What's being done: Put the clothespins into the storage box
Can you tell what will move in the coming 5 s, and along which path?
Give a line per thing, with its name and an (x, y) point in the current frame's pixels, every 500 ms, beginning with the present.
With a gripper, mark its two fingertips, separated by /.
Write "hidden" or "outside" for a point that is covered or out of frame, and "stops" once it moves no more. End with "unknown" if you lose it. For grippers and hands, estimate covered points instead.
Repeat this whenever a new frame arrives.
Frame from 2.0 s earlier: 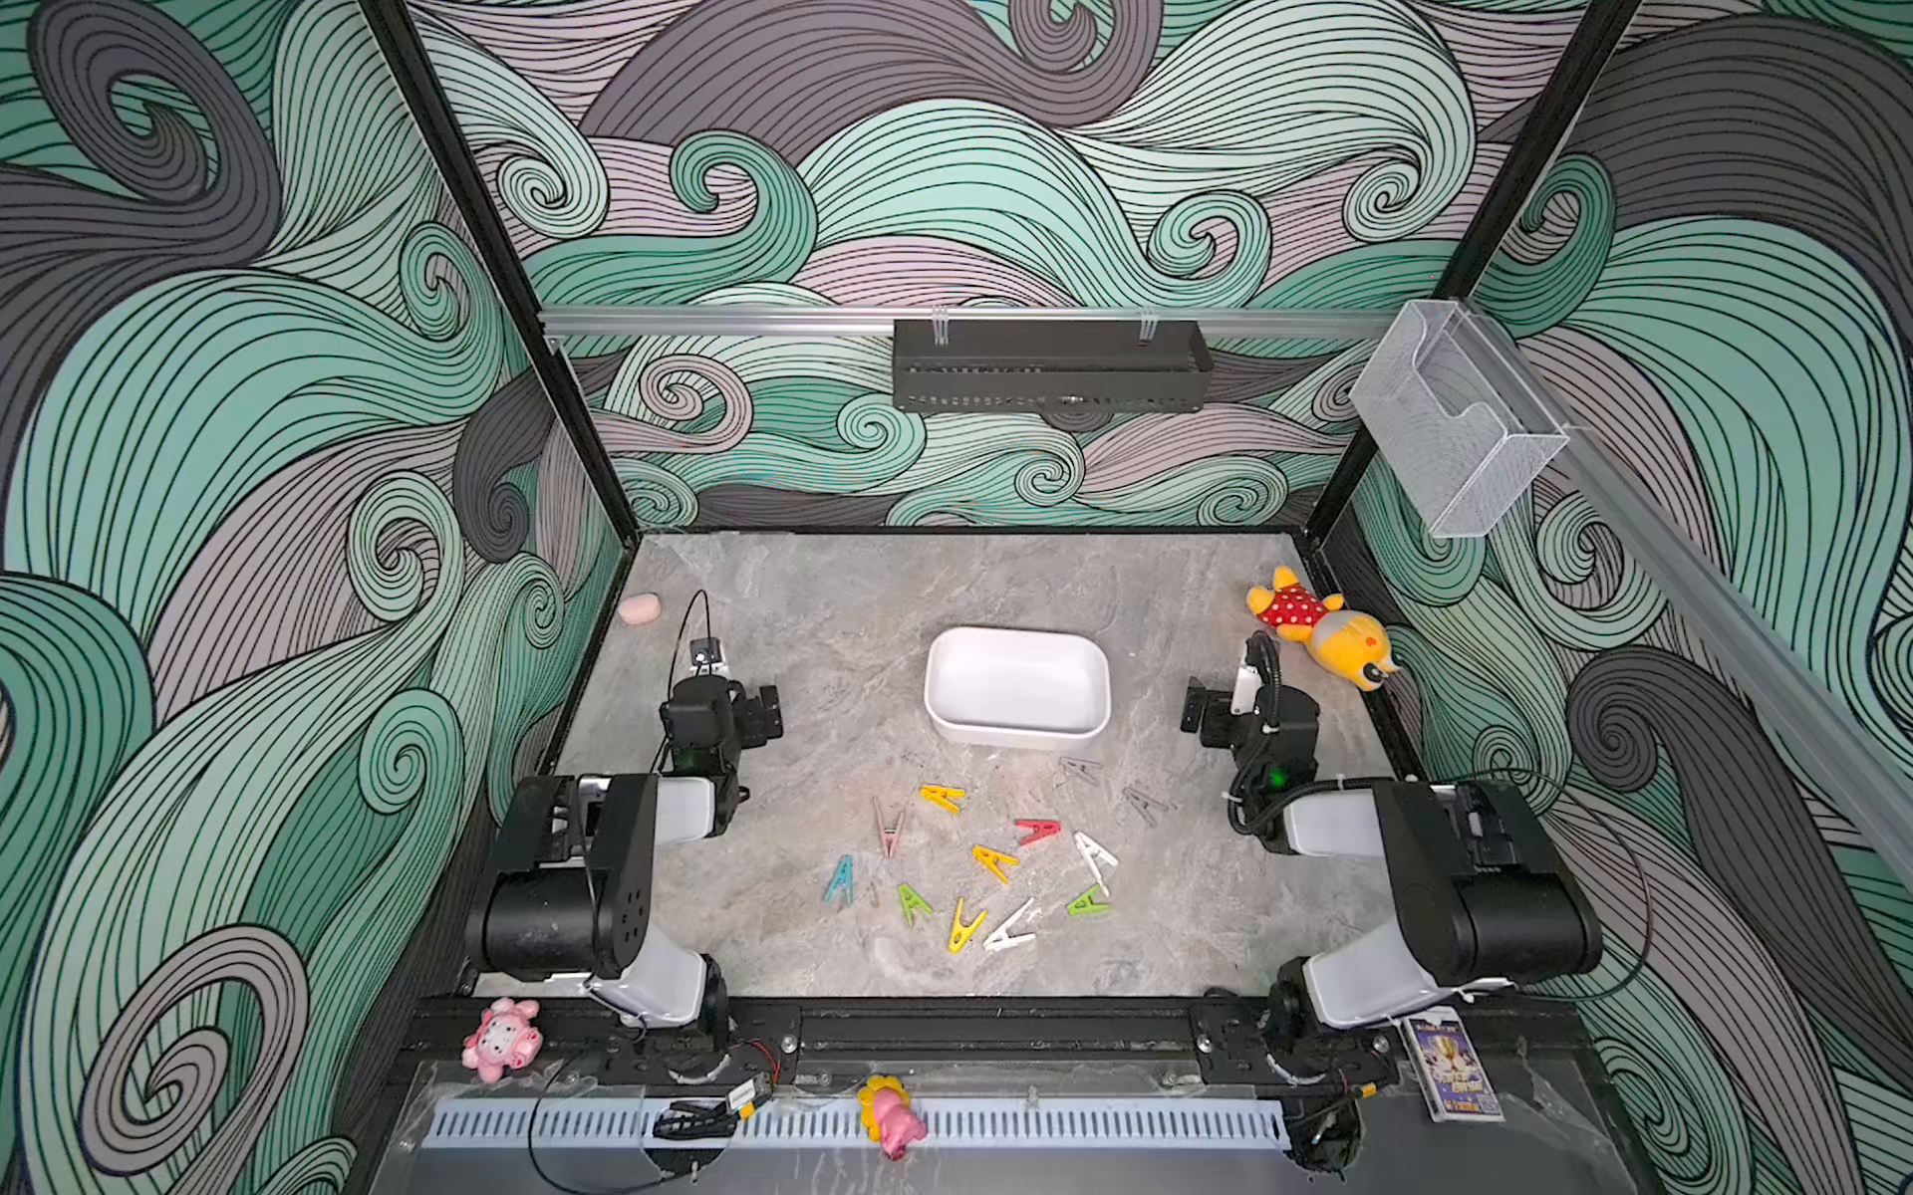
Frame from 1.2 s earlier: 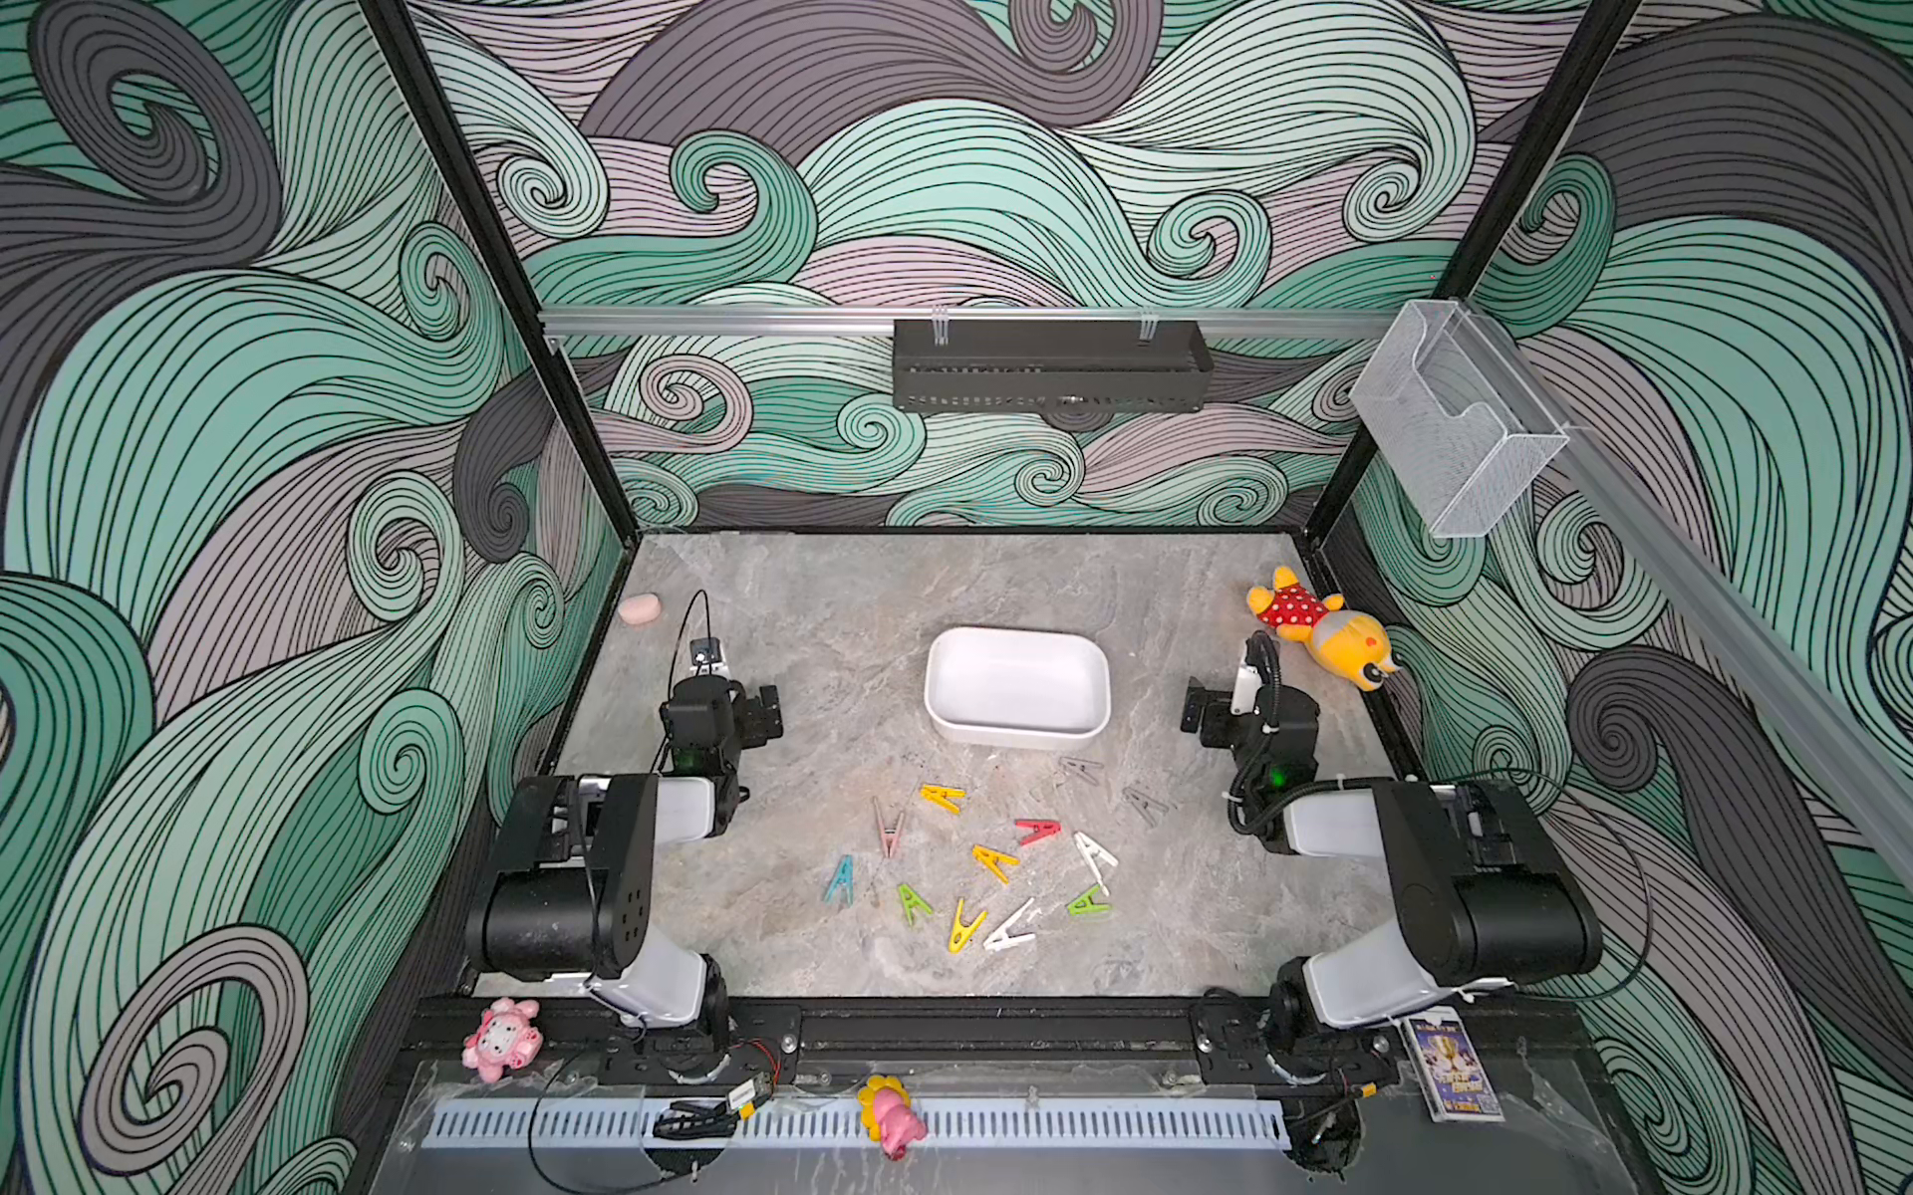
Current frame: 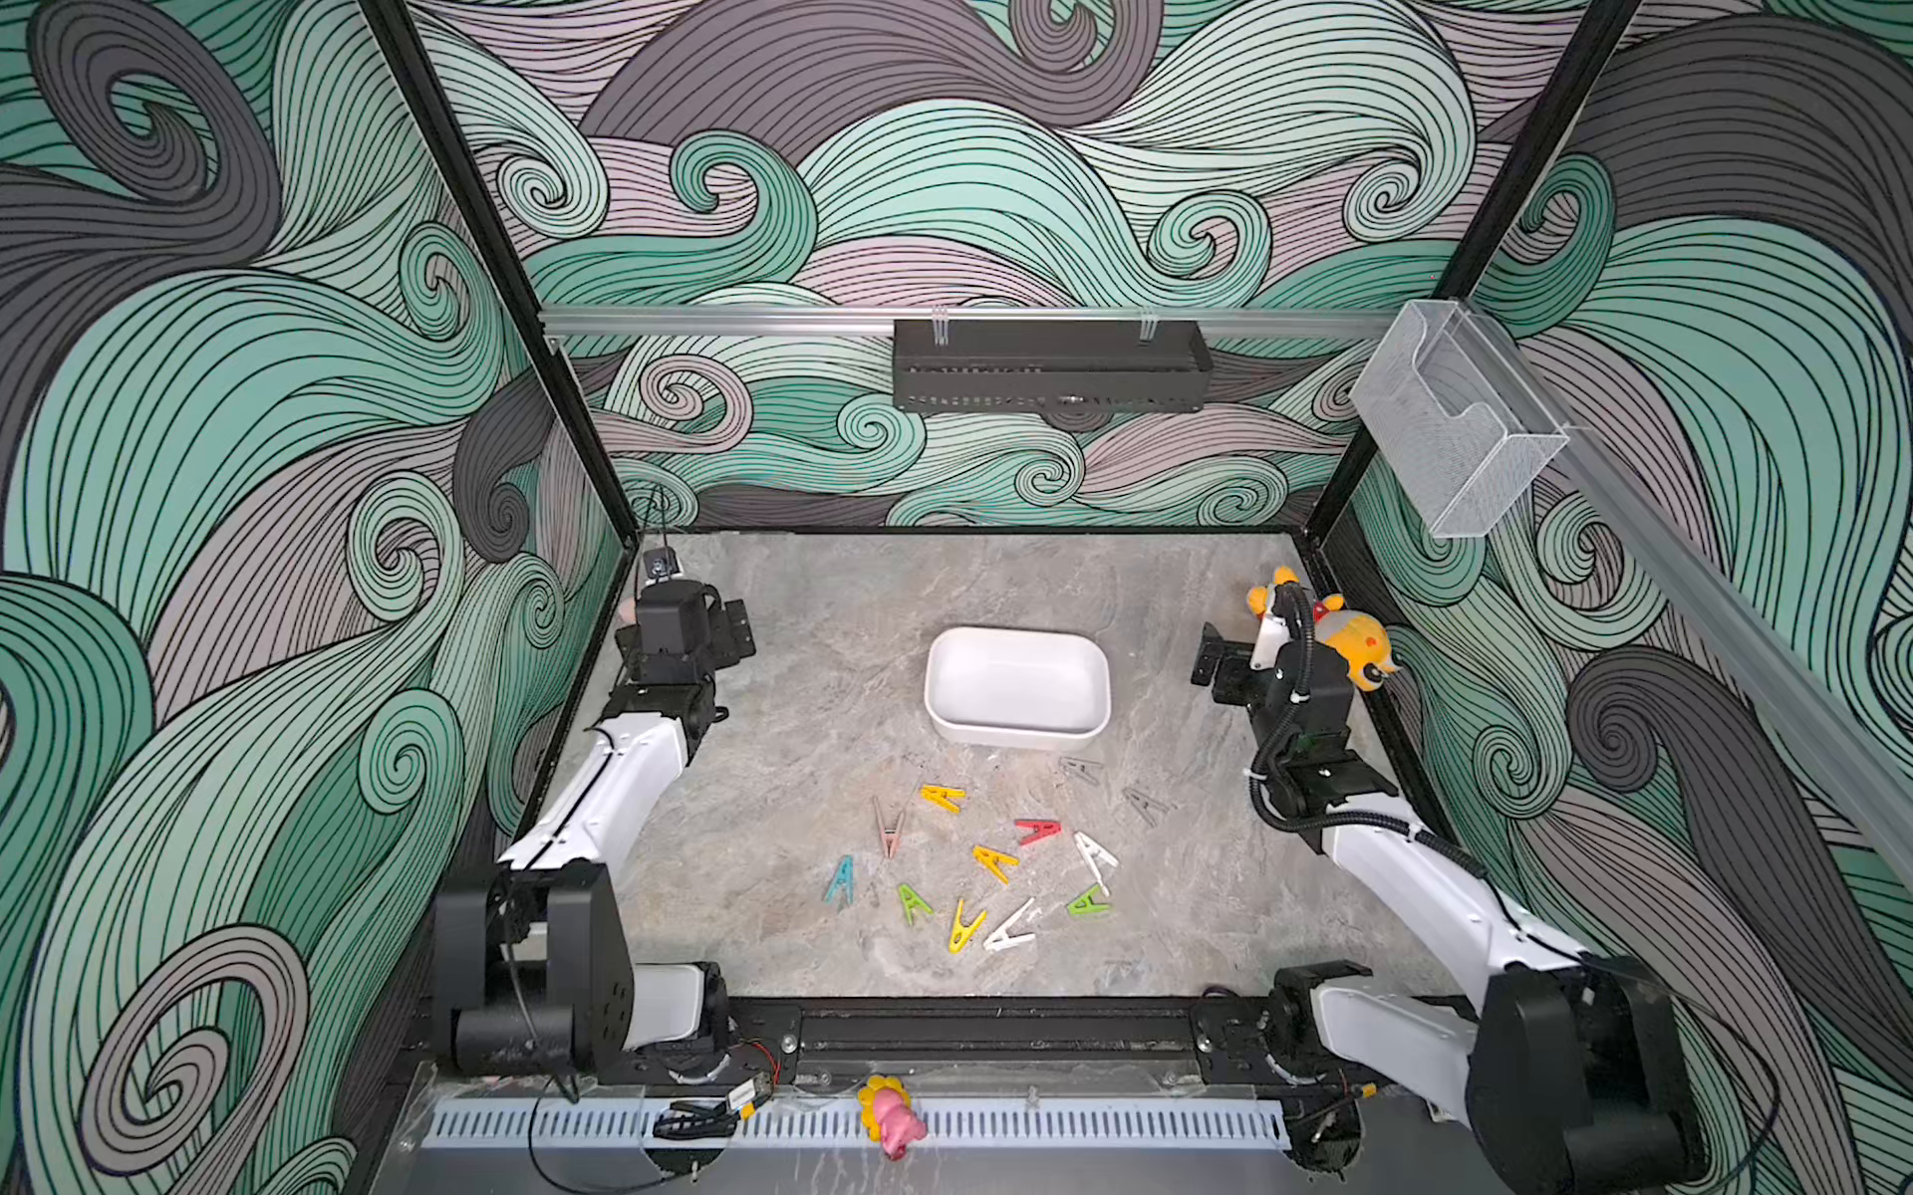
gray clothespin: (1142, 804) (1142, 804) hidden hidden hidden hidden hidden hidden hidden hidden (1070, 695)
robot's left gripper: (650, 632)/(726, 612) (709, 697)/(780, 670) (741, 685)/(809, 661) (741, 682)/(810, 660) (745, 680)/(813, 660) (741, 681)/(810, 662) (739, 683)/(807, 664) (736, 683)/(805, 665) (729, 684)/(799, 666) stops
robot's right gripper: (1208, 628)/(1287, 636) (1133, 724)/(1207, 717) (1099, 810)/(1168, 791) (1083, 799)/(1148, 785) (1090, 809)/(1156, 801) (1091, 813)/(1146, 808) (1101, 812)/(1138, 809) (1113, 808)/(1130, 807) (1119, 809)/(1130, 808) (1106, 779)/(1116, 779) (1056, 668)/(1065, 668)

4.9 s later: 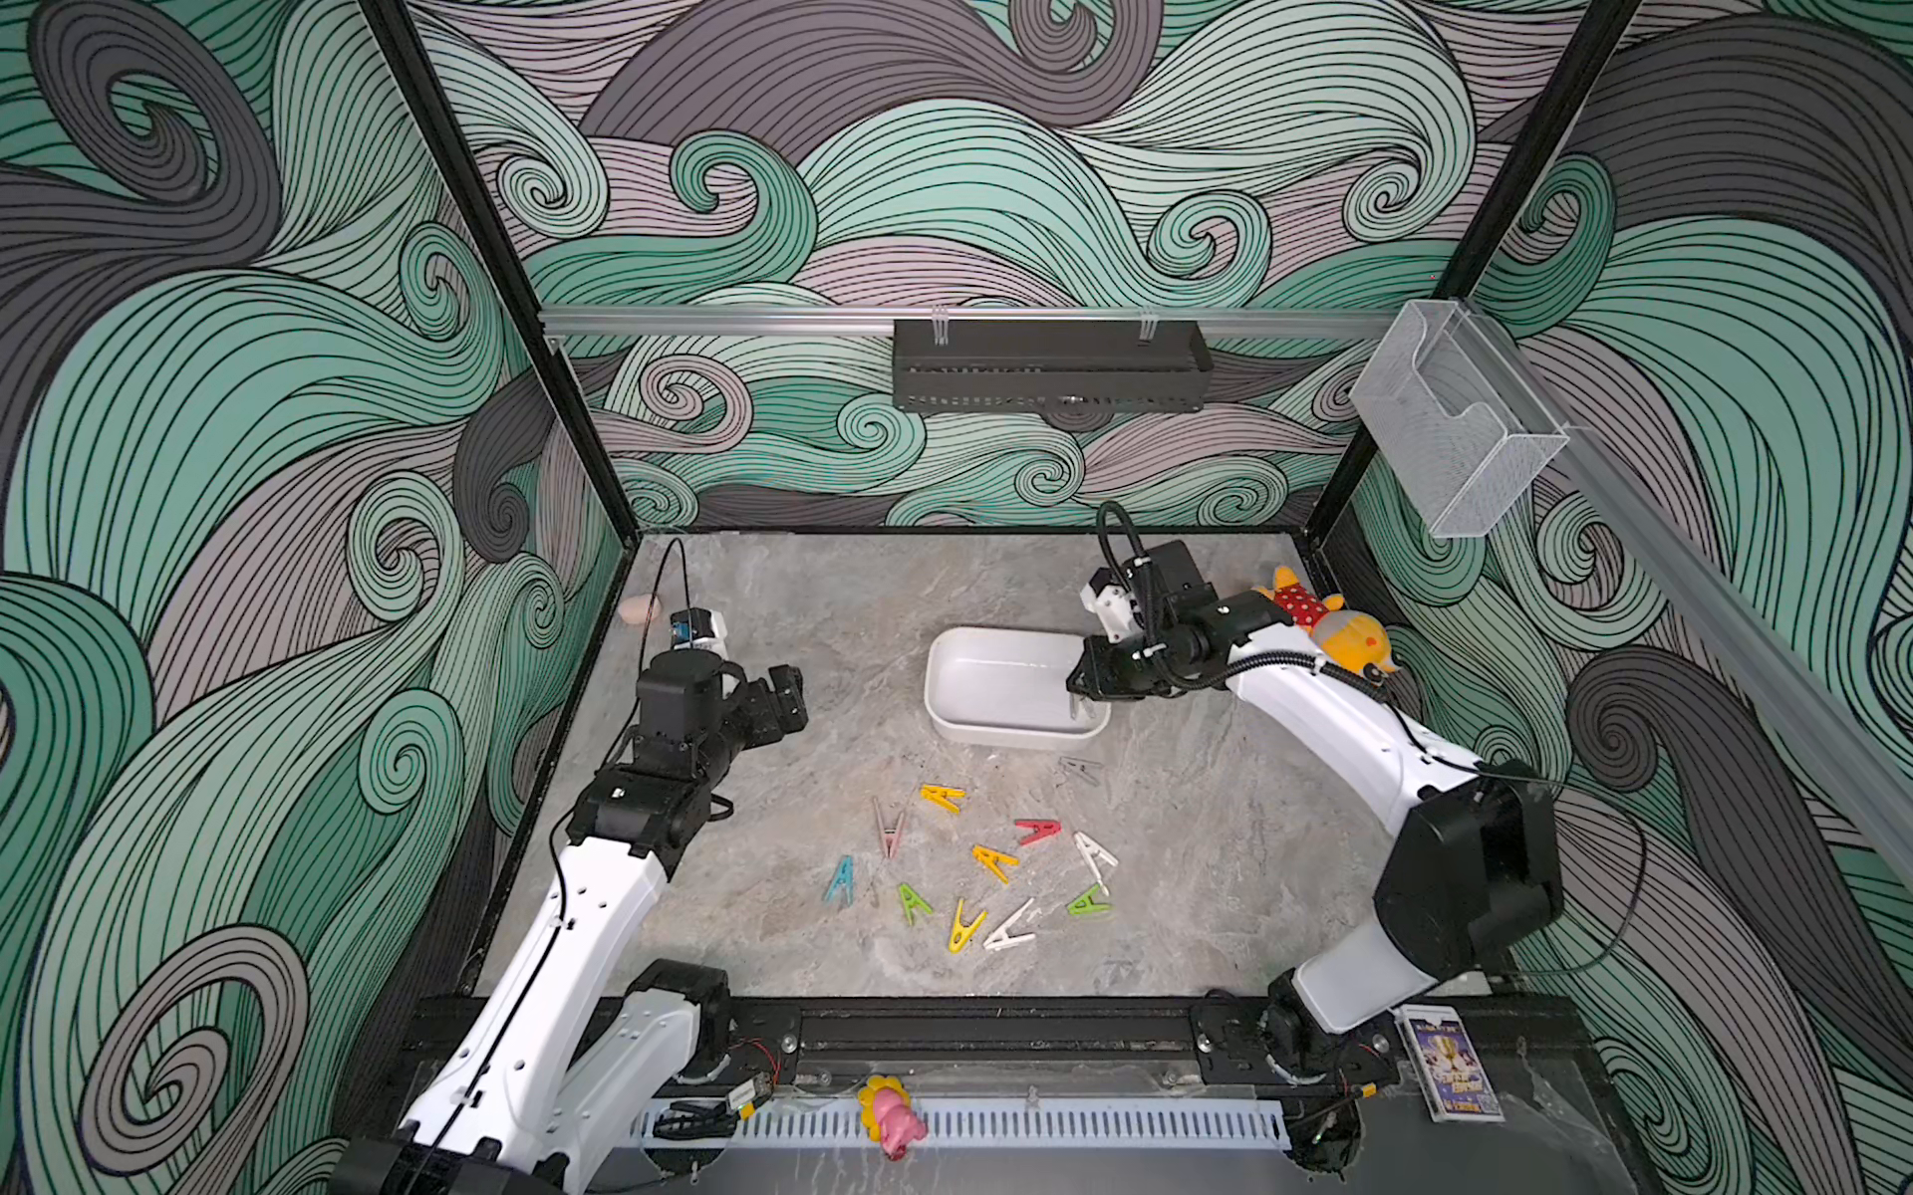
gray clothespin: (1079, 699) (1031, 681) (1016, 687) stops
pink clothespin: (885, 831) (885, 831) (885, 831) (885, 831) (885, 831) (885, 831) (885, 831) (885, 831) (884, 832) (887, 821) (926, 742)
robot's left gripper: (727, 691)/(798, 673) (720, 705)/(792, 685) (724, 708)/(793, 685) (733, 714)/(800, 688) (801, 752)/(853, 735) (859, 843)/(909, 839) (865, 844)/(910, 842) (875, 834)/(912, 833) (874, 841)/(900, 841) (873, 847)/(887, 847) (893, 786)/(909, 785)
robot's right gripper: (1071, 688)/(1080, 688) (1021, 667)/(1030, 667) (1007, 676)/(1016, 676) (1006, 674)/(1023, 671) (1025, 630)/(1056, 621) (1061, 704)/(1093, 695) (1049, 696)/(1081, 689) (1065, 689)/(1100, 680) stops

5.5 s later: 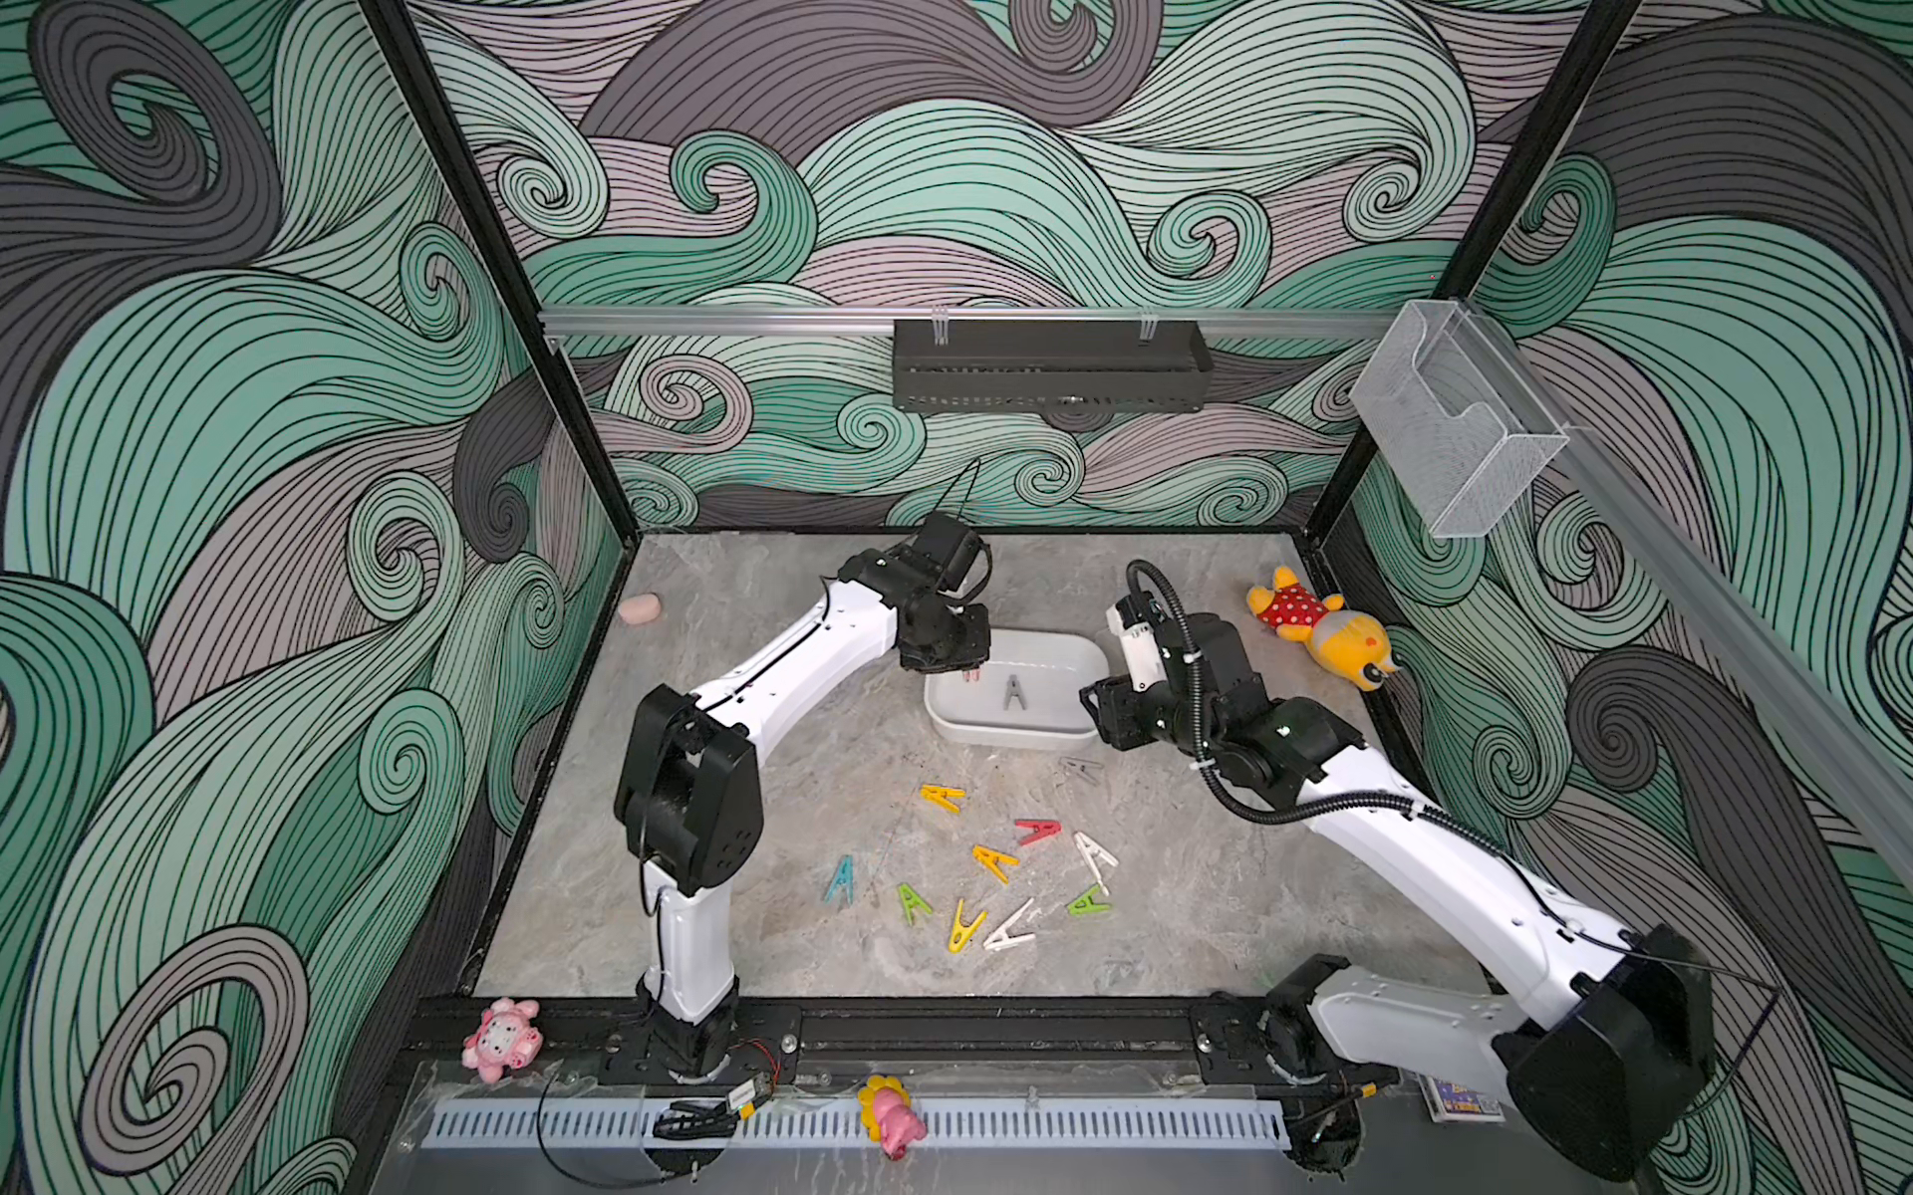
robot's left gripper: (966, 663)/(980, 661) (996, 667)/(1009, 665) (994, 680)/(1008, 679) (985, 673)/(1015, 669) (976, 653)/(1008, 651) (933, 683)/(967, 681) (893, 688)/(930, 686) (884, 683)/(921, 680) (882, 682)/(919, 679) (876, 685)/(914, 682) (862, 685)/(900, 681)
robot's right gripper: (1081, 696)/(1117, 686) (1099, 715)/(1135, 705) (1095, 719)/(1131, 710) (1094, 721)/(1130, 712) (1094, 734)/(1130, 726) (1082, 798)/(1120, 785) (1077, 860)/(1116, 841) (1064, 866)/(1100, 846) stops

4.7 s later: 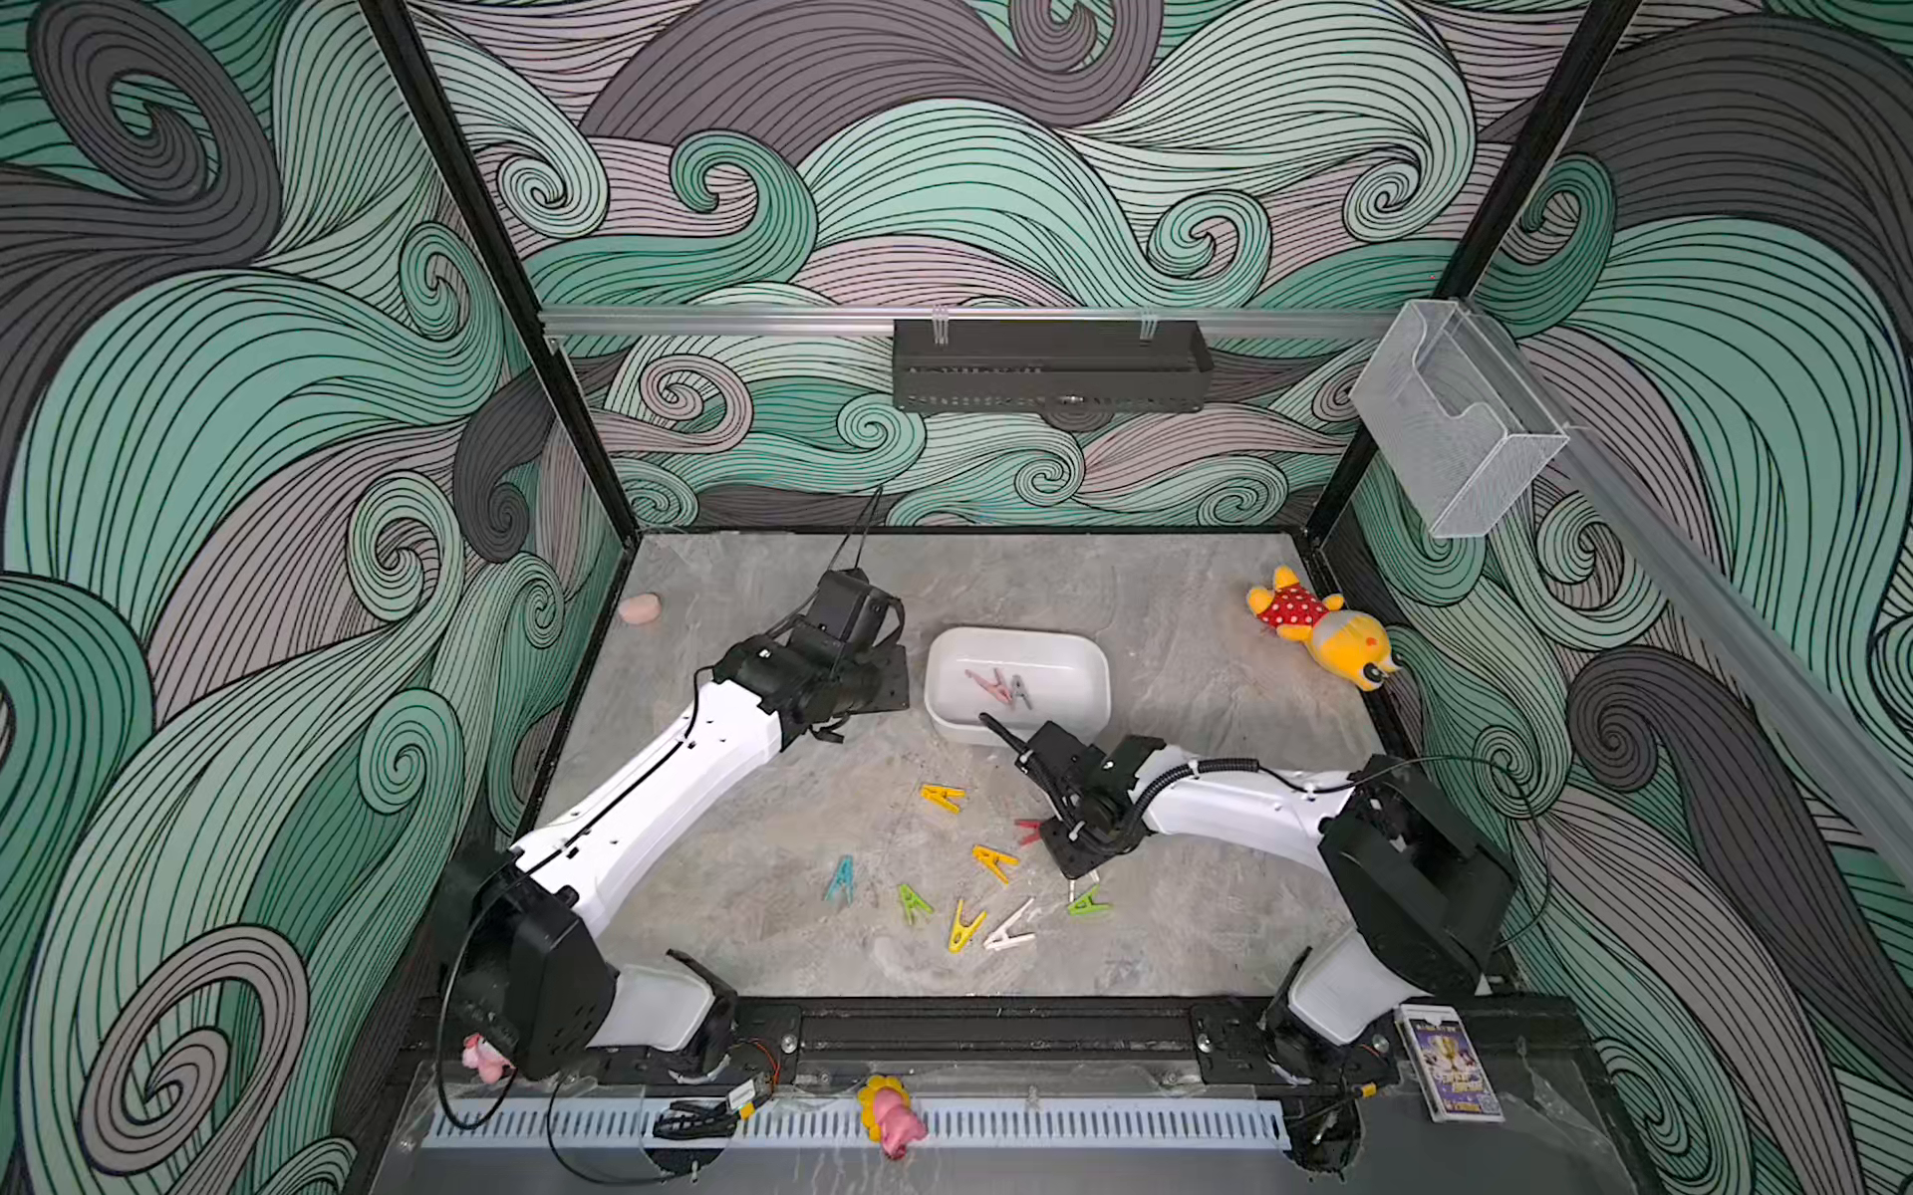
white clothespin: (1082, 872) (1084, 874) (1086, 877) (1088, 878) (1088, 878) hidden hidden hidden (1029, 693) (1022, 693) hidden
robot's left gripper: (869, 682)/(907, 678) (861, 685)/(900, 681) (859, 683)/(898, 679) (857, 683)/(896, 678) (857, 683)/(896, 678) (855, 683)/(895, 679) (840, 678)/(880, 673) (818, 700)/(862, 692) (819, 731)/(862, 721) stops
robot's right gripper: (1064, 860)/(1088, 846) (1068, 864)/(1094, 850) (1072, 867)/(1093, 856) (1071, 874)/(1099, 859) (1074, 877)/(1102, 863) (1079, 873)/(1097, 864) (1062, 792)/(1078, 785) (1037, 674)/(1052, 668) (1017, 681)/(1030, 676) (1013, 682)/(1030, 676) (1008, 657)/(1034, 649)

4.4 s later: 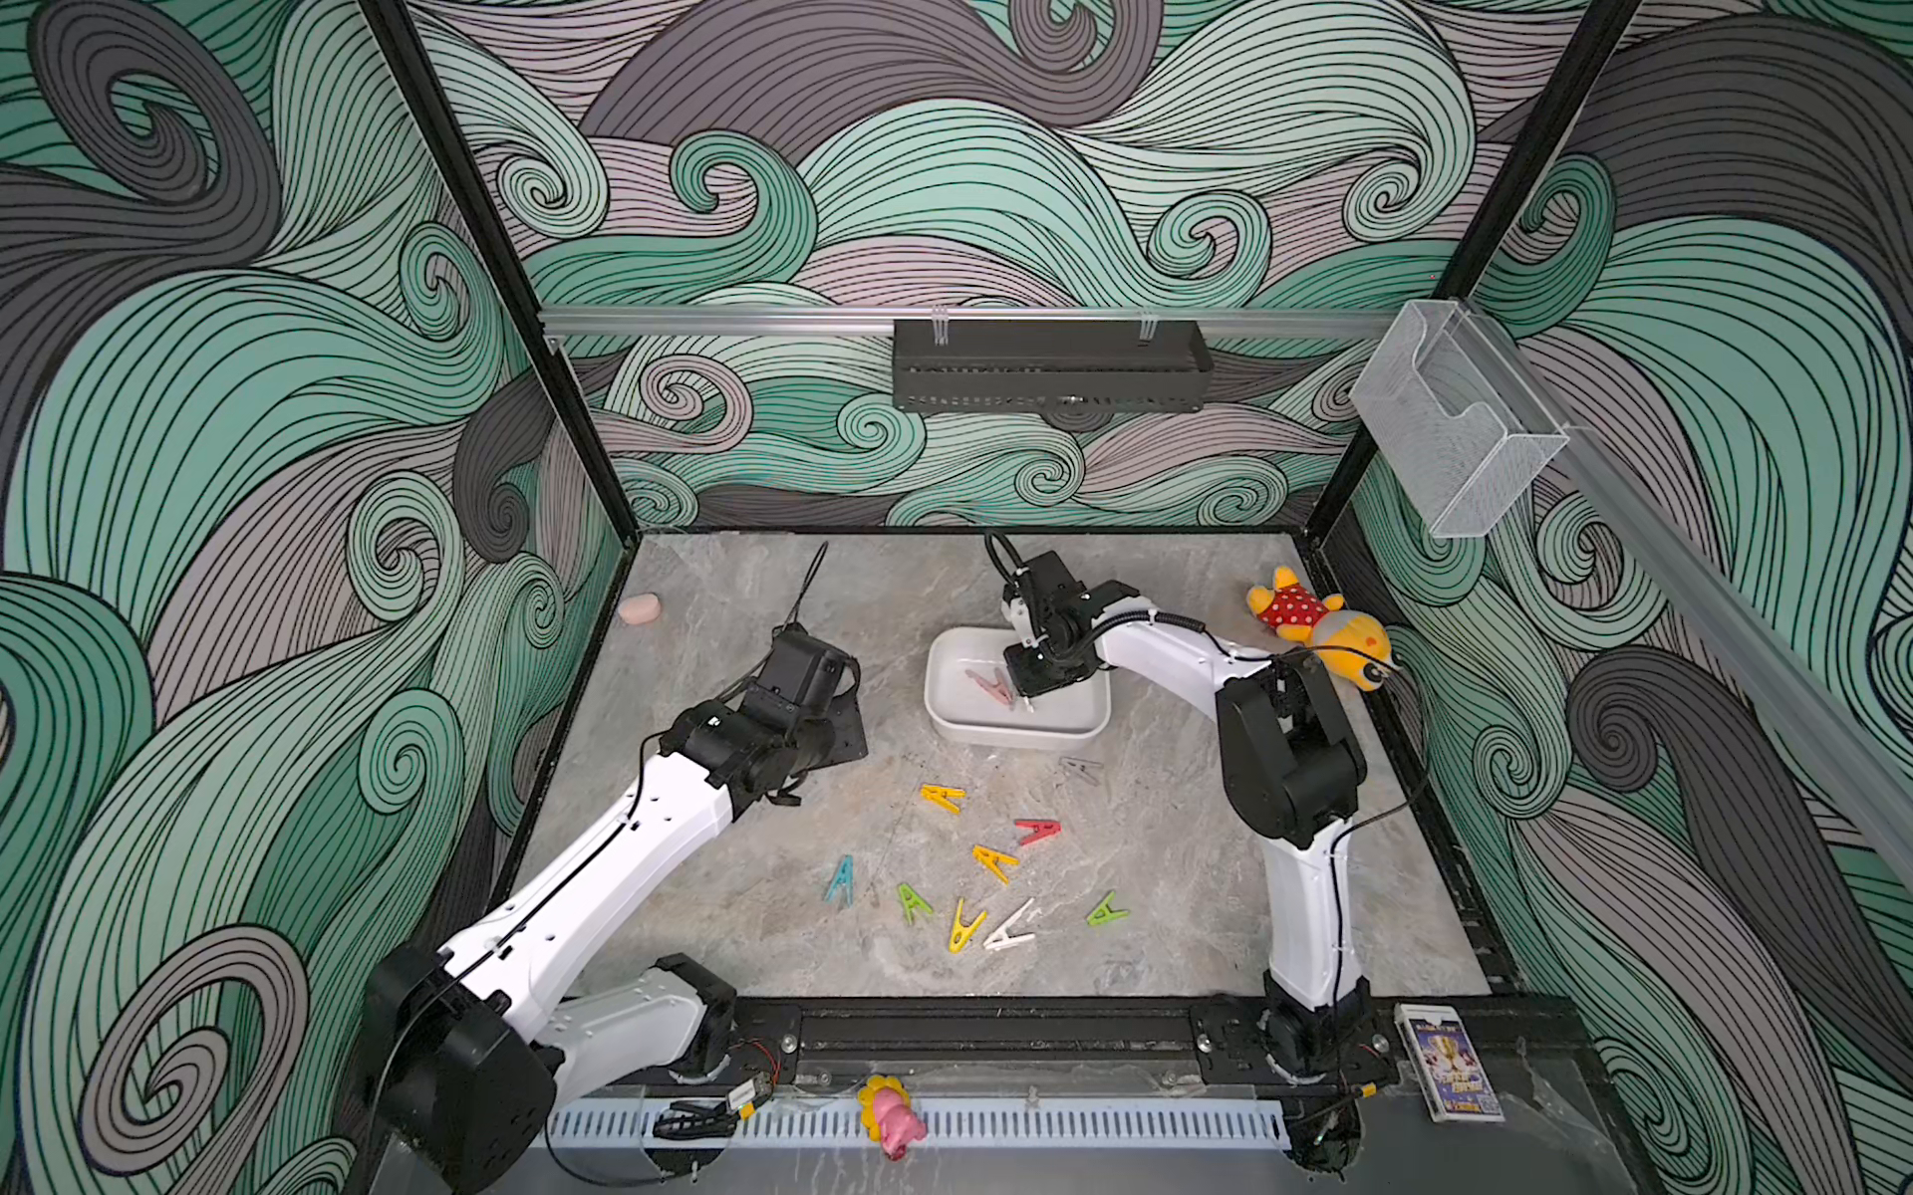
blue clothespin: (840, 878) (840, 878) (840, 878) (840, 878) (840, 878) hidden hidden hidden hidden (963, 687) (978, 689)
robot's left gripper: (815, 734)/(858, 724) (814, 735)/(858, 725) (815, 769)/(868, 762) (819, 864)/(866, 857) (823, 880)/(864, 875) (828, 885)/(862, 881) (839, 882)/(861, 879) (842, 882)/(855, 880) (880, 785)/(893, 783) (968, 678)/(979, 676) (987, 680)/(999, 679)
robot's right gripper: (1018, 685)/(1033, 680) (1006, 672)/(1030, 664) (1000, 661)/(1029, 649) (992, 700)/(1024, 685) (988, 701)/(1020, 688) (986, 701)/(1019, 688) (983, 693)/(1015, 680) (986, 695)/(1019, 683) (1003, 704)/(1038, 689) (1059, 750)/(1102, 728) (1098, 777)/(1148, 761)

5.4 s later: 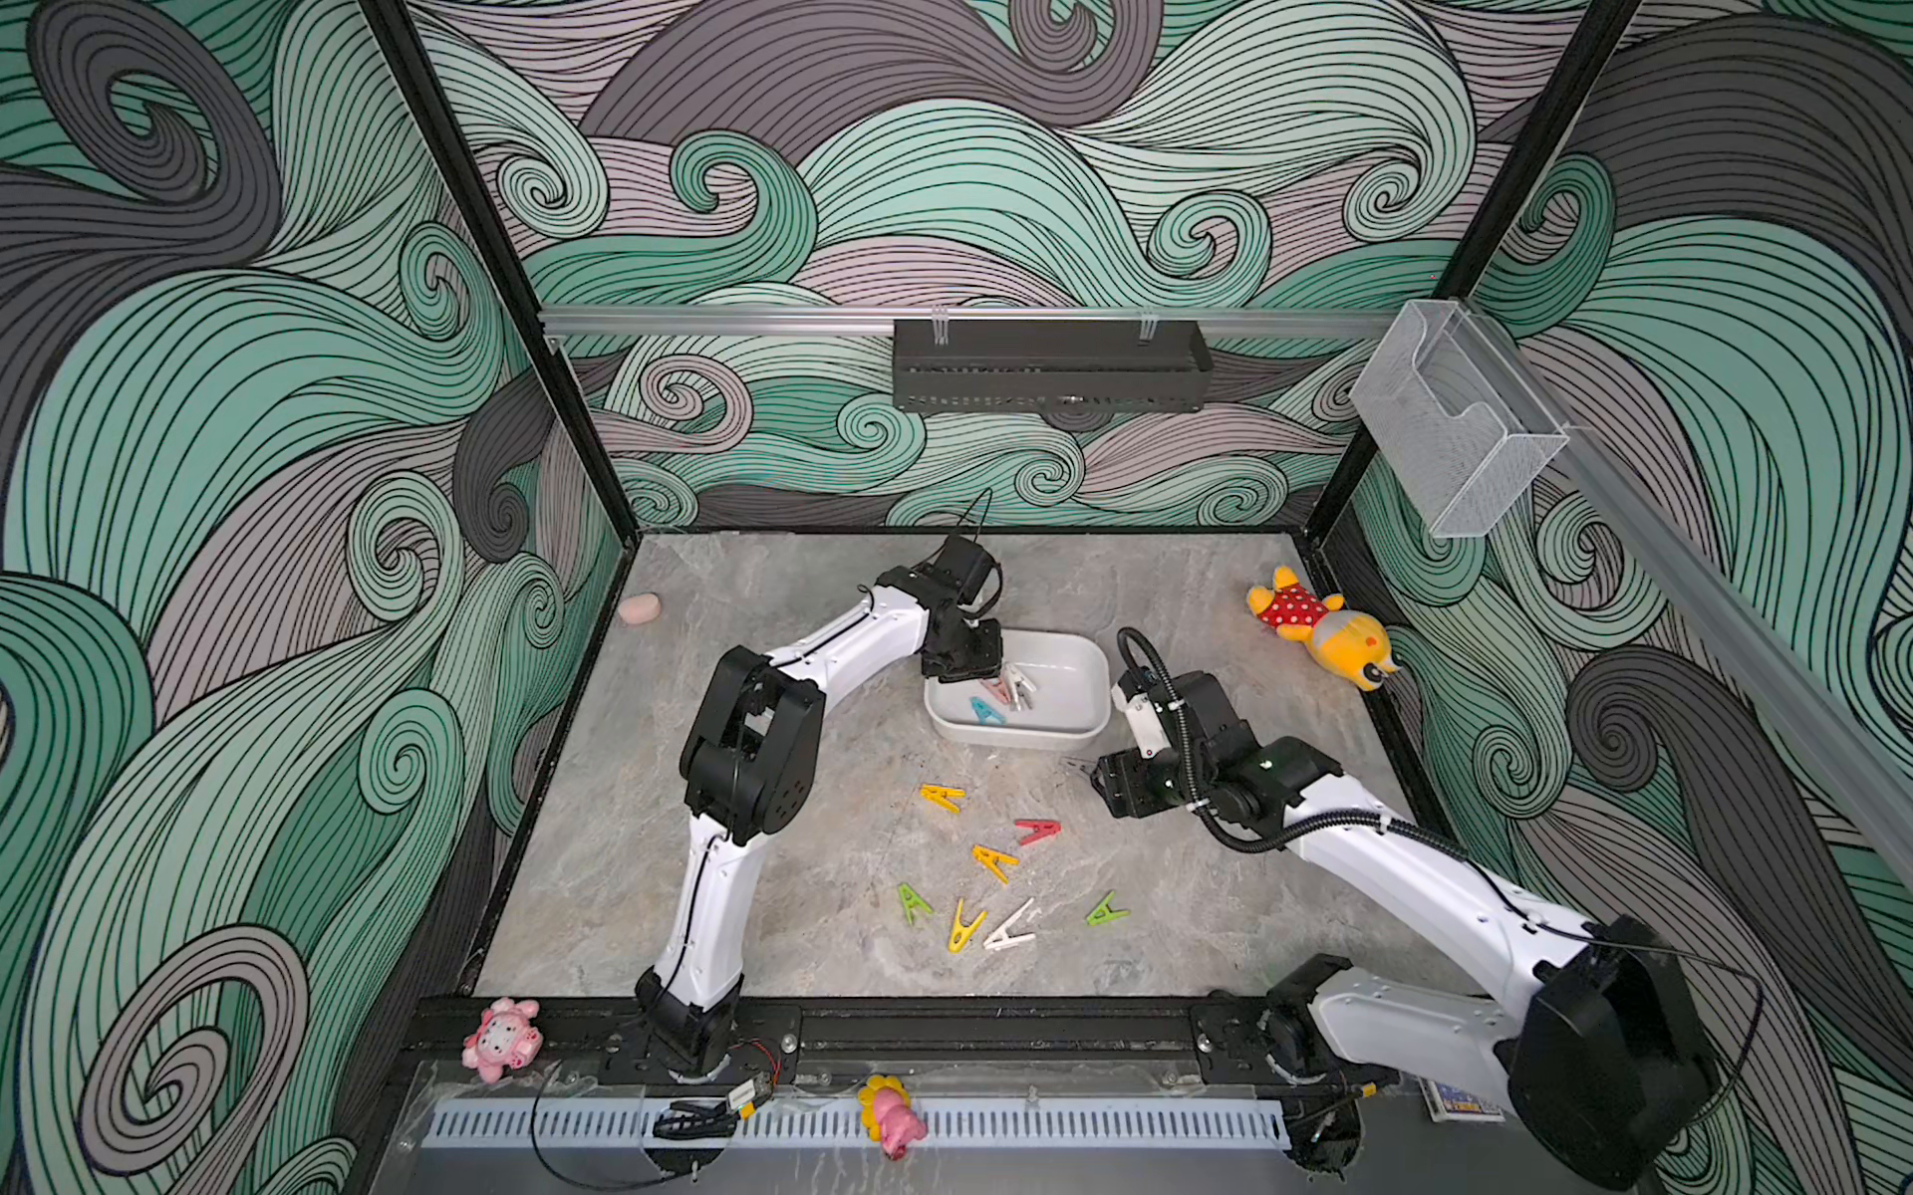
robot's left gripper: (976, 675)/(1000, 672) (969, 670)/(994, 667) (954, 680)/(979, 677) (952, 680)/(977, 677) (934, 684)/(959, 683) (924, 693)/(949, 691) (916, 691)/(941, 689) (899, 688)/(925, 687) stops
robot's right gripper: (1093, 781)/(1142, 767) (1073, 773)/(1118, 760) (1063, 780)/(1107, 768) (1050, 778)/(1085, 770) (1024, 806)/(1054, 797) (1053, 780)/(1090, 766) (1044, 773)/(1084, 760) (1032, 773)/(1070, 763) (1038, 769)/(1066, 763) (1040, 778)/(1066, 770) (1047, 785)/(1063, 780)

